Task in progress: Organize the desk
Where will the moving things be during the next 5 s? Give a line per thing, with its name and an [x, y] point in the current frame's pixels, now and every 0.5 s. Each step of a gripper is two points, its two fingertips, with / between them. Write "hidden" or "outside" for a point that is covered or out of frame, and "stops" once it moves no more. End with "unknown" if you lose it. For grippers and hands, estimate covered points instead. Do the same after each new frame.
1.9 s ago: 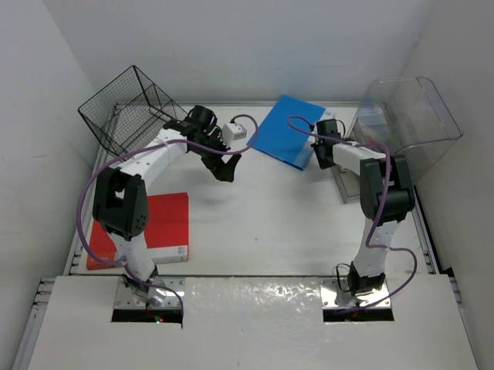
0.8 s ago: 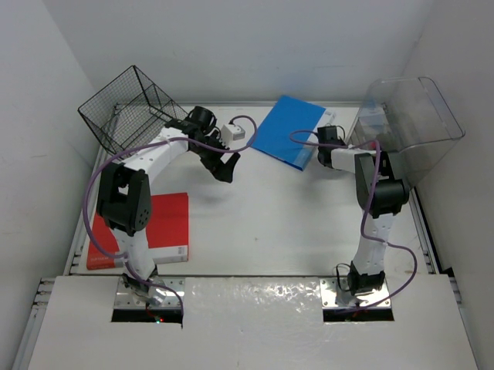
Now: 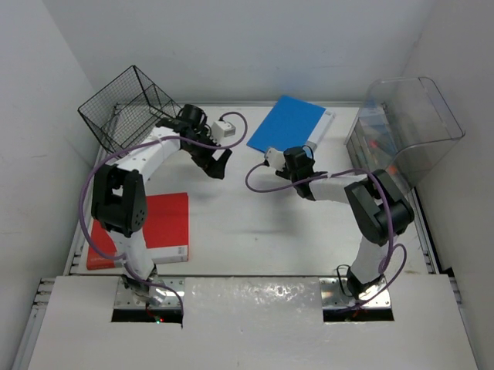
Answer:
blue folder: [291, 133] [291, 133] [292, 130] [289, 115] [283, 102] [266, 94] [253, 118] [250, 124] [253, 125] [259, 121] [259, 120]
robot's left gripper: [209, 162]/[223, 177] [201, 157]/[217, 172] [202, 158]/[217, 172] [201, 154]/[216, 169] [230, 145]/[245, 164] [257, 146]/[271, 165] [239, 132]/[257, 153] [238, 132]/[252, 153] [245, 134]/[255, 149] [257, 133]/[263, 143] [257, 130]/[265, 144]
robot's right gripper: [299, 169]/[304, 159] [298, 165]/[300, 158] [302, 158]/[302, 158] [294, 127]/[294, 127] [296, 114]/[297, 114] [284, 106]/[285, 106] [273, 114]/[274, 114] [268, 122]/[268, 122] [273, 123]/[273, 123] [280, 117]/[280, 117] [280, 116]/[280, 116]

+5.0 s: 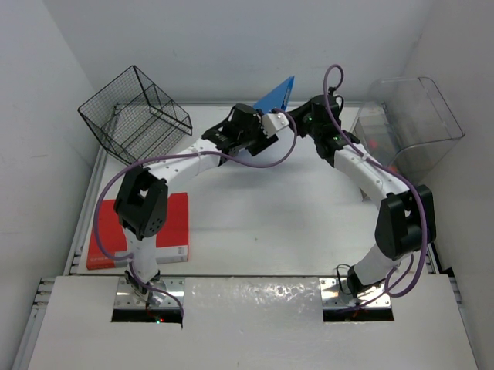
blue folder: [259, 120] [260, 124] [252, 121] [243, 128] [230, 139] [223, 142] [224, 139] [219, 142] [216, 112] [181, 66] [114, 46]
robot's left gripper: [257, 129]/[265, 143] [260, 126]/[261, 129] [251, 125]/[263, 144] [241, 118]/[256, 143] [247, 121]/[259, 150] [235, 126]/[251, 151] [245, 133]/[248, 137] [242, 136]/[243, 137] [227, 116]/[228, 117] [170, 38]/[172, 39] [85, 30]/[87, 31]
robot's right gripper: [280, 116]/[280, 116] [281, 111]/[281, 111] [274, 113]/[274, 113] [267, 110]/[267, 111] [254, 124]/[254, 124] [256, 126]/[256, 127] [260, 124]/[260, 125] [265, 126]/[266, 128] [288, 111]/[298, 119] [296, 133]/[309, 136] [293, 139]/[306, 140]

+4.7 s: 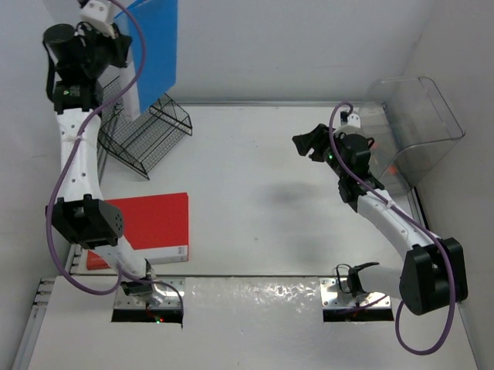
blue folder: [148, 52] [92, 43] [102, 49] [92, 51] [88, 51] [93, 55] [102, 69] [109, 85] [113, 92] stops
robot's left gripper: [128, 36]/[130, 37] [68, 24]/[70, 24] [74, 35]/[76, 36] [67, 38]/[69, 39] [60, 44]/[62, 45] [66, 54]/[68, 54] [75, 63]/[77, 64] [82, 74]/[84, 74] [76, 75]/[94, 80] [50, 56]/[83, 65] [69, 91]/[98, 96]
robot's right gripper: [294, 137]/[308, 139] [292, 137]/[305, 138] [288, 135]/[301, 136] [289, 134]/[302, 136] [288, 135]/[301, 137] [288, 135]/[301, 137] [288, 135]/[301, 137] [288, 135]/[302, 137] [277, 143]/[292, 143] [216, 184]/[228, 183] [186, 216]/[195, 218]

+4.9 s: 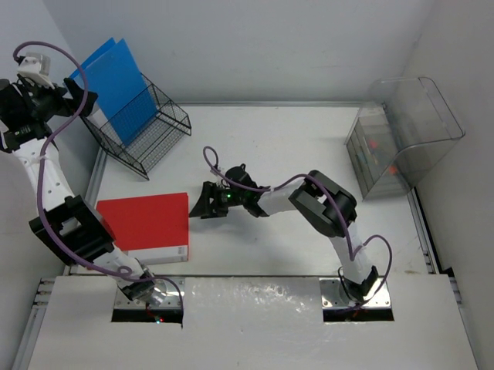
red folder: [140, 230] [140, 230] [138, 231] [136, 229] [168, 218] [194, 207] [209, 197] [212, 195] [215, 195] [217, 166] [166, 97]
robot's left gripper: [68, 89]/[97, 94] [73, 97]/[101, 101] [74, 100]/[103, 106] [77, 103]/[106, 109] [134, 117]/[155, 134] [204, 167]/[212, 193] [231, 191]/[239, 220] [233, 191]/[243, 215] [234, 196]/[235, 198] [234, 152]/[237, 155] [182, 73]/[186, 75]
robot's right gripper: [191, 214]/[201, 216] [184, 226]/[192, 231] [175, 233]/[181, 238] [173, 232]/[173, 233] [211, 211]/[211, 211] [241, 187]/[241, 187] [249, 180]/[249, 180] [252, 177]/[252, 178] [254, 180]/[254, 180] [278, 147]/[286, 153] [289, 147]/[302, 150]

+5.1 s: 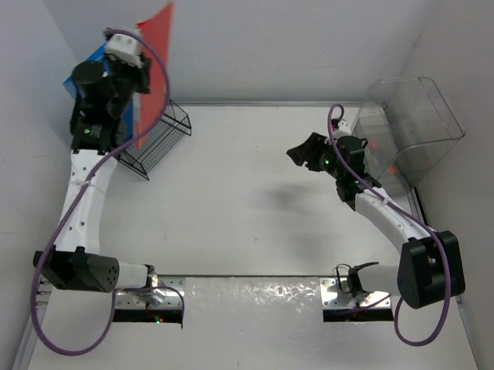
red folder: [151, 77] [124, 67] [123, 73] [122, 75] [123, 81] [125, 87] [127, 92] [129, 98] [132, 103] [130, 103] [126, 103]
robot's left gripper: [147, 57]/[151, 59] [109, 58]/[112, 59] [103, 64]/[106, 66] [104, 65]/[107, 67] [106, 73]/[109, 75] [111, 85]/[114, 86] [108, 85]/[122, 92] [113, 87]/[115, 88] [106, 87]/[123, 94] [78, 63]/[106, 72] [80, 64]/[106, 70]
robot's right gripper: [289, 151]/[301, 154] [288, 155]/[300, 158] [289, 155]/[301, 157] [288, 155]/[300, 158] [288, 155]/[300, 158] [287, 154]/[300, 157] [287, 155]/[299, 157] [287, 156]/[299, 158] [288, 157]/[300, 160] [291, 162]/[305, 164] [293, 165]/[309, 166]

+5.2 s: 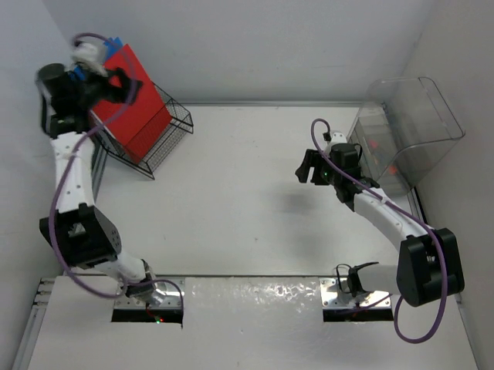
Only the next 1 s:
robot's left gripper: [119, 72]/[143, 82] [196, 171]/[211, 189] [190, 184]/[204, 203]
robot's right gripper: [297, 171]/[316, 172] [309, 186]/[333, 186] [318, 195]/[345, 195]

